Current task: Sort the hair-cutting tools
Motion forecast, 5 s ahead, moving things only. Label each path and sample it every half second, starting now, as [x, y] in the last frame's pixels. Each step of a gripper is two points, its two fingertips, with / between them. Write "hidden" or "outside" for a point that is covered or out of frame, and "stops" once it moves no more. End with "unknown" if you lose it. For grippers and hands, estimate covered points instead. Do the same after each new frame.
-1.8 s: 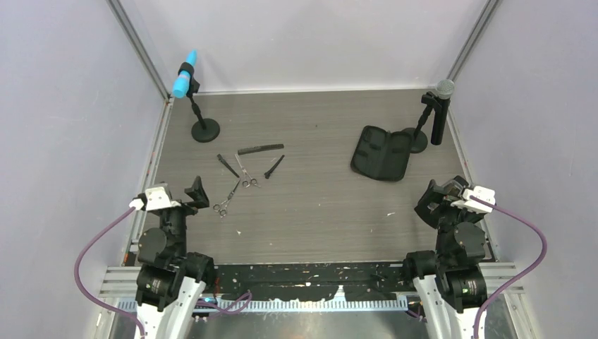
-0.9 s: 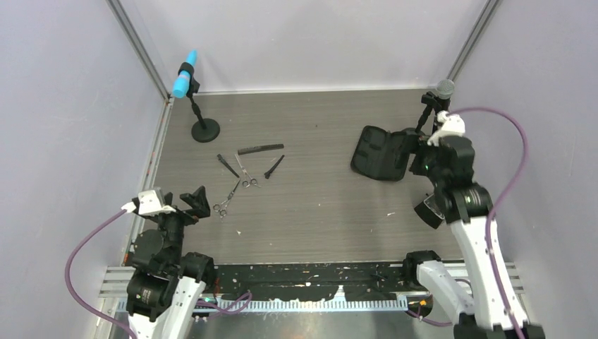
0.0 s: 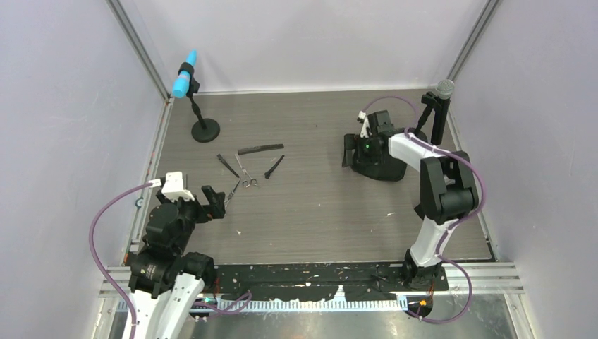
black zip tool case: [381, 154] [371, 155] [348, 172] [325, 190] stops
robot's left gripper: [194, 194]/[223, 191] [195, 193]/[224, 191] [196, 193]/[225, 191] [199, 196]/[227, 191] [205, 186]/[230, 174] [215, 165]/[231, 155] [221, 163]/[232, 157] [231, 172]/[241, 165] [243, 174]/[249, 168] [242, 174]/[252, 166] [215, 156]/[224, 145]
robot's right gripper: [343, 165]/[365, 165] [326, 173]/[345, 169] [301, 220]/[318, 209] [295, 213]/[314, 201] [334, 186]/[360, 179] [343, 185]/[370, 179] [348, 184]/[376, 179] [353, 183]/[380, 179] [357, 183]/[384, 179] stops

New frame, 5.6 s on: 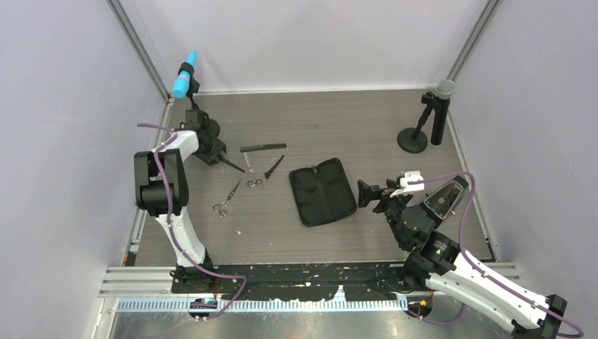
black hair clip: [231, 164] [231, 163] [232, 163] [233, 162] [233, 162] hidden hidden hidden hidden [270, 169] [280, 197]
robot's left gripper: [218, 160]/[224, 152] [222, 152]/[224, 150] [222, 157]/[228, 151] [225, 148]/[230, 143] [233, 167]/[239, 161] [243, 164]/[245, 162] [244, 169]/[245, 168] [244, 170]/[245, 169] [243, 178]/[244, 177] [260, 187]/[261, 187] [277, 208]/[277, 208]
robot's right gripper: [358, 183]/[385, 180] [358, 183]/[385, 180] [359, 184]/[386, 181] [360, 183]/[387, 180] [360, 184]/[387, 181] [362, 184]/[389, 182] [362, 184]/[389, 182] [362, 185]/[389, 182] [354, 190]/[380, 184] [331, 199]/[355, 190] [317, 203]/[337, 193]

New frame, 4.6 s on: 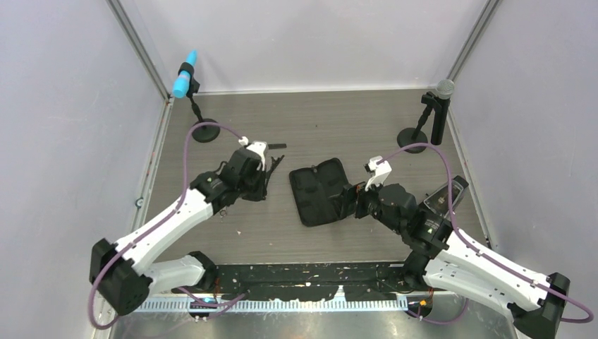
black zip tool case: [322, 192] [322, 192] [322, 192] [322, 192] [322, 192] [322, 192] [322, 192] [320, 193] [312, 202] [319, 221] [319, 221]
black hair clip: [270, 169] [283, 205] [311, 199] [324, 195] [336, 192] [358, 193] [366, 198] hidden [341, 202] [335, 202] [332, 203]
robot's left gripper: [263, 191]/[264, 191] [279, 211]/[279, 211] [286, 218]/[286, 219] [287, 220]/[288, 221] [281, 208]/[291, 219] [271, 181]/[289, 185] [288, 188]/[296, 189] [295, 195]/[296, 195] [283, 210]/[283, 210] [298, 236]/[303, 236] [275, 203]/[286, 204]
robot's right gripper: [329, 200]/[352, 191] [313, 205]/[332, 195] [305, 207]/[320, 200] [306, 203]/[311, 200] [312, 202]/[315, 201] [351, 191]/[354, 191] [360, 192]/[362, 193] [356, 193]/[359, 193] [343, 199]/[346, 198] stops

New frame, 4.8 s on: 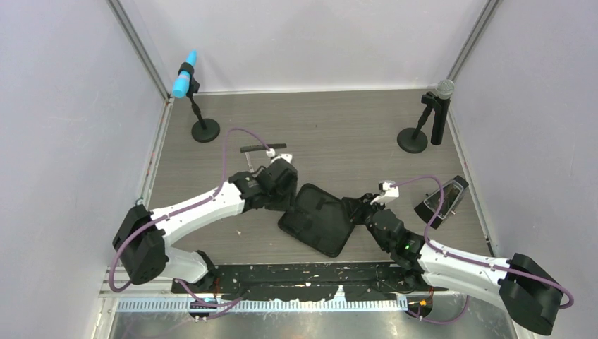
black zip tool case: [319, 221] [319, 220] [317, 218] [312, 213] [308, 210] stops
black hair clip: [333, 203] [331, 203] [325, 201] [312, 198] [306, 197] stops
robot's left gripper: [283, 205]/[294, 206] [283, 214]/[289, 215] [284, 233]/[287, 232] [281, 232]/[283, 232] [264, 218]/[276, 216] [267, 206]/[275, 205] [271, 206]/[272, 206] stops
robot's right gripper: [345, 199]/[348, 199] [344, 202]/[347, 202] [336, 199]/[338, 200] [318, 190]/[321, 191] [316, 193]/[318, 194] [315, 194]/[318, 195] [312, 191]/[314, 191] [319, 195]/[328, 194] [328, 201]/[338, 199] [323, 204]/[332, 203] [320, 200]/[327, 199]

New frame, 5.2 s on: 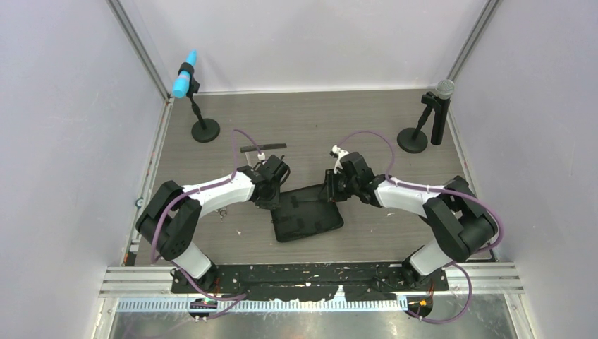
black hair clip: [274, 167] [274, 167] [274, 167] [274, 167] hidden [274, 167] [274, 167] [274, 167] [269, 173] [264, 205] [270, 214]
robot's left gripper: [272, 207]/[273, 207] [273, 208]/[273, 208] [272, 208]/[273, 208] [272, 208]/[272, 208] [267, 203]/[277, 204] [261, 164]/[276, 166] [264, 165]/[275, 167] [269, 173]/[272, 174] [265, 171]/[269, 172] [260, 209]/[263, 210] [262, 217]/[265, 219]
robot's right gripper: [319, 198]/[323, 197] [316, 194]/[317, 193] [312, 192]/[313, 191] [307, 189]/[308, 189] [312, 182]/[319, 179] [325, 189]/[338, 184] [326, 188]/[340, 184] [324, 191]/[338, 186] [324, 190]/[335, 186] [328, 192]/[334, 190] [327, 191]/[331, 189]

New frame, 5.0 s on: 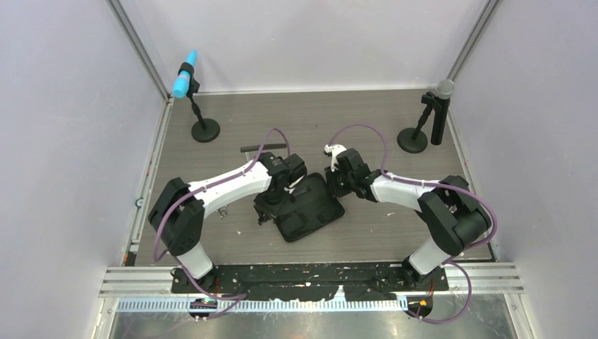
black zip tool case: [305, 207] [305, 206] [304, 206] [304, 206] [303, 205] [300, 200] [298, 198] stops
black hair clip: [270, 214] [270, 214] [273, 211] [273, 211] [275, 209] [277, 201] [275, 194] [272, 189] stops
robot's left gripper: [262, 217]/[265, 219] [263, 216]/[266, 218] [267, 210]/[270, 213] [265, 212]/[268, 214] [269, 209]/[271, 212] [271, 202]/[273, 204] [266, 186]/[273, 194] [247, 188]/[262, 192] [256, 195]/[269, 192] [253, 191]/[265, 188] [254, 188]/[265, 186]

